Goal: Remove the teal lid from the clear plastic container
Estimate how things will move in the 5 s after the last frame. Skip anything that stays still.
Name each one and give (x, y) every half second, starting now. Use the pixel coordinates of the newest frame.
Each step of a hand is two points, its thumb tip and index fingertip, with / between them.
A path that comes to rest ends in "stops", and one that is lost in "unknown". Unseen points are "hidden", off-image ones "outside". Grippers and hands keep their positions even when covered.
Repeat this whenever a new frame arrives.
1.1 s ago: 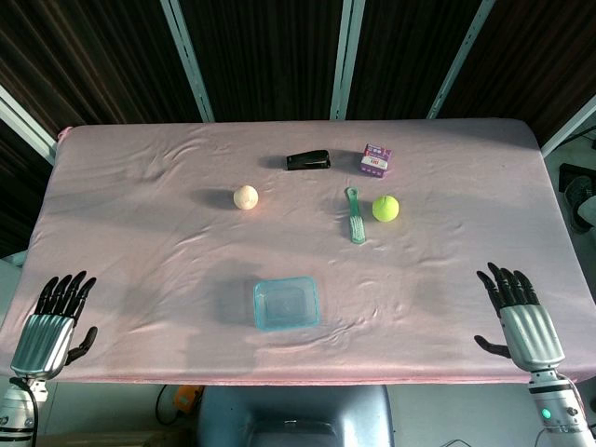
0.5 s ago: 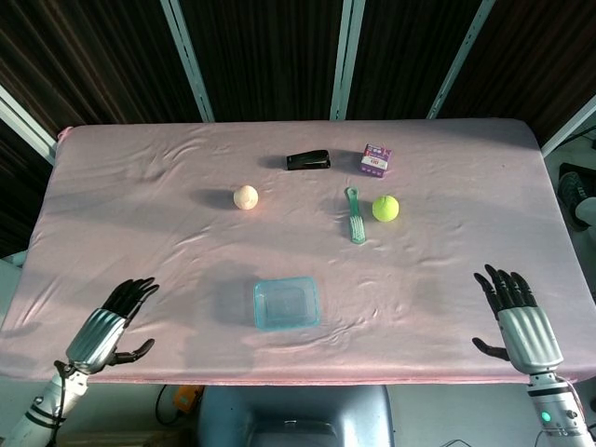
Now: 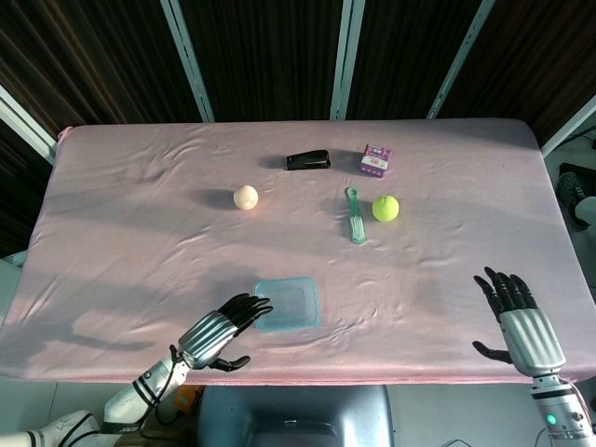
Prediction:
teal lid: (286, 304) (286, 304) (286, 302) (291, 303) (305, 310) (312, 311) stops
clear plastic container: (287, 305) (287, 305) (286, 304) (291, 305) (305, 311) (312, 312) stops
left robot hand: (249, 358)/(273, 308) (275, 342)/(299, 296) (278, 330)/(298, 283) (281, 330)/(299, 281) (294, 337)/(312, 287) (300, 338)/(319, 289) stops
right robot hand: (473, 343)/(474, 277) (478, 345)/(480, 278) (481, 345)/(483, 278) (460, 344)/(455, 282) (410, 340)/(390, 291) (366, 341)/(351, 317) (345, 339)/(338, 326) (342, 337)/(335, 326) (339, 337)/(333, 325) stops

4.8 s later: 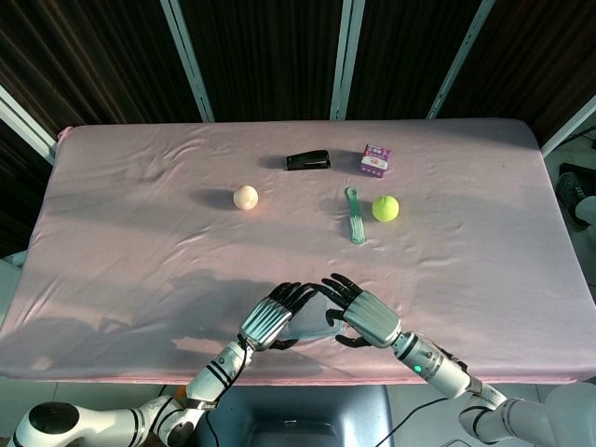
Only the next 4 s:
teal lid: (312, 313) (310, 313) (311, 322) (313, 322) (318, 318) (327, 303) (357, 281) (370, 281) (366, 291)
clear plastic container: (312, 314) (310, 316) (310, 327) (311, 327) (314, 326) (313, 319) stops
left robot hand: (298, 339)/(317, 291) (296, 340)/(315, 292) (299, 352)/(319, 305) (300, 352)/(322, 305) (298, 349)/(323, 301) (289, 334)/(312, 291) (259, 324)/(280, 283) (225, 318)/(241, 274) (188, 314)/(197, 267)
right robot hand: (335, 337)/(332, 325) (332, 333)/(329, 320) (327, 324)/(328, 318) (327, 323)/(333, 320) (332, 319)/(342, 318) (344, 307)/(354, 307) (375, 286)/(385, 287) (385, 286)/(393, 288) (403, 314)/(375, 265)

